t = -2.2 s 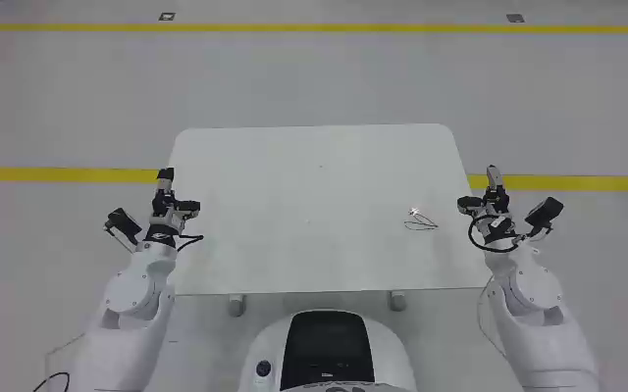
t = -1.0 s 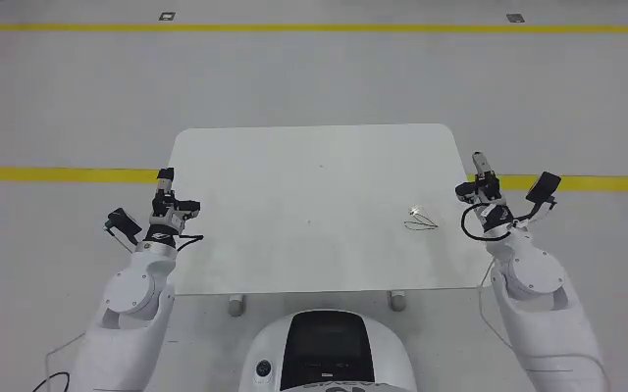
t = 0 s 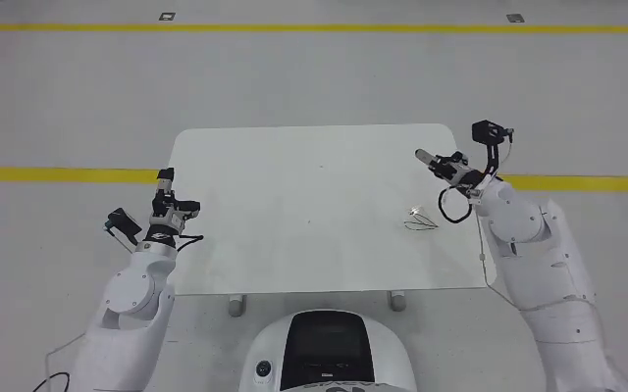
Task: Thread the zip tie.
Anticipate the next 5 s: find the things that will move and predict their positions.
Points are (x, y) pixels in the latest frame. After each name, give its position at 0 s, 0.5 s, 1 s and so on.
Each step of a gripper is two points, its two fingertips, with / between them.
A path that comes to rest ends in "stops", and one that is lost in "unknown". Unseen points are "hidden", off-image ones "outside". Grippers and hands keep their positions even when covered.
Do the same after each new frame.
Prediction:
robot's right gripper: (414, 152)/(450, 161) (408, 155)/(446, 160) (399, 184)/(441, 161) (397, 191)/(439, 165) (399, 215)/(434, 175) (396, 216)/(430, 179) (393, 219)/(425, 183) (398, 227)/(426, 188) (399, 224)/(429, 187) (396, 228)/(425, 191) (400, 232)/(430, 198)

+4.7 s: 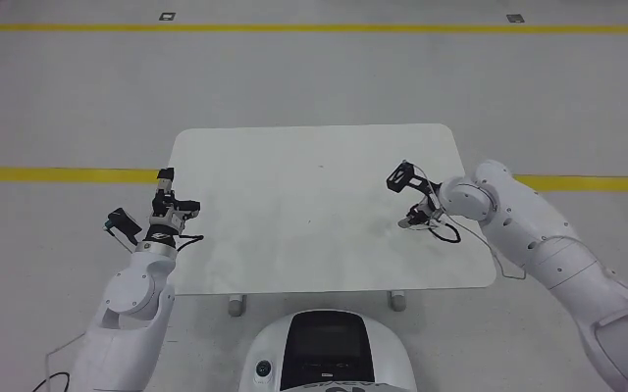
robot's right gripper: (398, 228)/(427, 192) (400, 231)/(430, 198) (401, 231)/(432, 199) (402, 230)/(432, 196) (408, 238)/(434, 199) (409, 235)/(437, 201) (416, 225)/(431, 209) (417, 222)/(423, 215) (416, 221)/(419, 217) stops

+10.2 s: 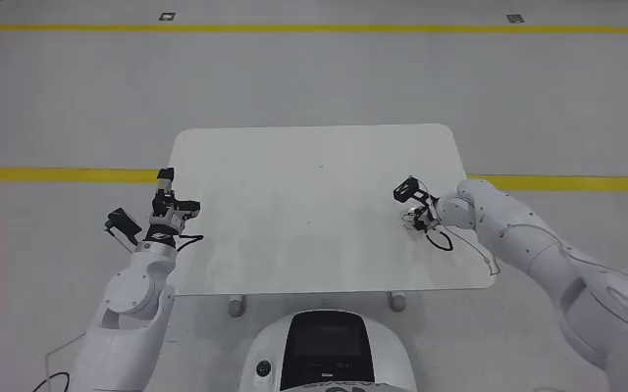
robot's right gripper: (409, 228)/(418, 220) (415, 222)/(415, 222) (416, 219)/(416, 218) (412, 228)/(422, 218) (410, 228)/(418, 219) (409, 227)/(418, 218) (414, 222)/(414, 222) (414, 219)/(415, 219) (416, 214)/(416, 213) (421, 209)/(421, 209) (414, 206)/(414, 205)

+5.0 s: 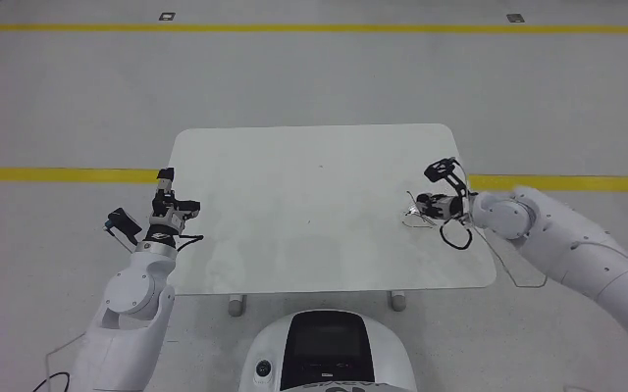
black zip tie: (418, 209) (420, 207) (412, 207) (409, 212) (412, 205) (416, 204) (412, 203) (407, 203) (403, 204) stops
robot's left gripper: (191, 203)/(167, 169) (191, 203)/(167, 169) (191, 203)/(167, 169) (191, 203)/(167, 169) (191, 203)/(167, 169) (191, 203)/(167, 169) (217, 191)/(224, 172) (227, 182)/(253, 177) (265, 176)/(315, 191) (302, 173)/(357, 214) (315, 168)/(361, 216)
robot's right gripper: (414, 206)/(414, 205) (417, 205)/(418, 205) (409, 206)/(409, 206) (407, 212)/(407, 212) (409, 202)/(409, 202) (414, 202)/(414, 202) (409, 201)/(409, 201) (406, 199)/(405, 200) (401, 201)/(401, 202) (395, 204)/(395, 205) (395, 204)/(395, 204)

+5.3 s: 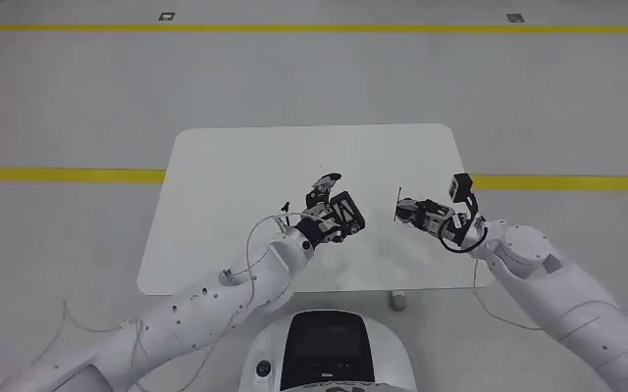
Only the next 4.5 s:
black zip tie: (397, 204) (394, 206) (391, 203) (384, 205) stops
robot's left gripper: (329, 171)/(361, 223) (344, 174)/(363, 231) (360, 182)/(369, 241) (365, 187)/(367, 245) (377, 194)/(372, 252) (378, 194)/(375, 253) (376, 187)/(374, 246) (376, 190)/(374, 246) (379, 202)/(378, 231) (379, 205)/(379, 222)
robot's right gripper: (395, 202)/(395, 203) (392, 203)/(392, 204) (390, 202)/(390, 202) (382, 204)/(382, 205) stops

